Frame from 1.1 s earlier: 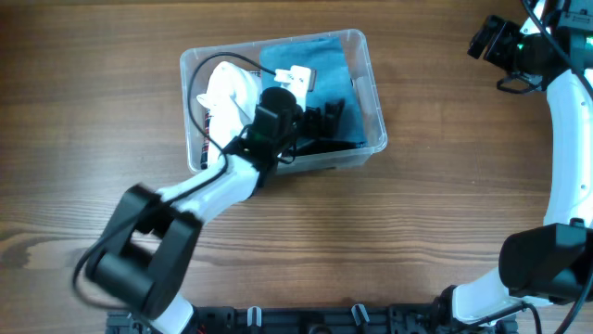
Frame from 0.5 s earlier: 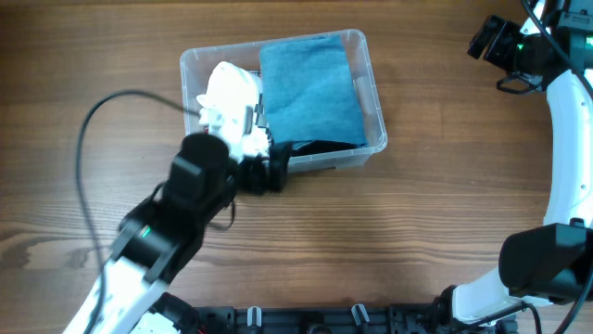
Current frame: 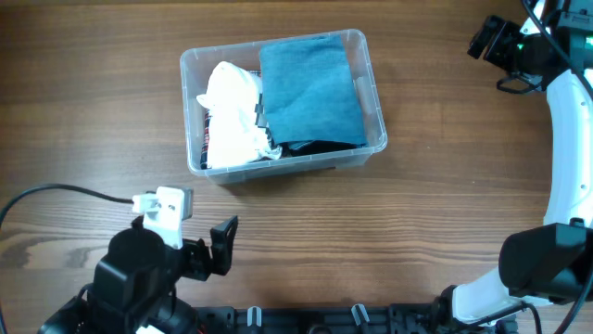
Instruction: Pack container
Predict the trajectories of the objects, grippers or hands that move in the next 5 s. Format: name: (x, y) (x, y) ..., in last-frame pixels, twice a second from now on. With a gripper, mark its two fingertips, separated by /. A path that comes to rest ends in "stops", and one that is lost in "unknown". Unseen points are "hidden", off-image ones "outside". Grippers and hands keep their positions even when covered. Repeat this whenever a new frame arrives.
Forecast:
robot's left gripper: (183, 209)/(235, 219) (133, 218)/(191, 217) (135, 173)/(188, 164) (143, 155)/(191, 156) (158, 169)/(202, 170) (164, 179)/(206, 176) stops
robot's right gripper: (474, 41)/(520, 63) (474, 41)/(520, 63) (474, 41)/(520, 63) (474, 41)/(520, 63) (474, 41)/(520, 63) (474, 41)/(520, 63) (474, 41)/(520, 63) (483, 27)/(537, 48) (459, 97)/(526, 88) (420, 162)/(478, 145) (415, 172)/(468, 159)

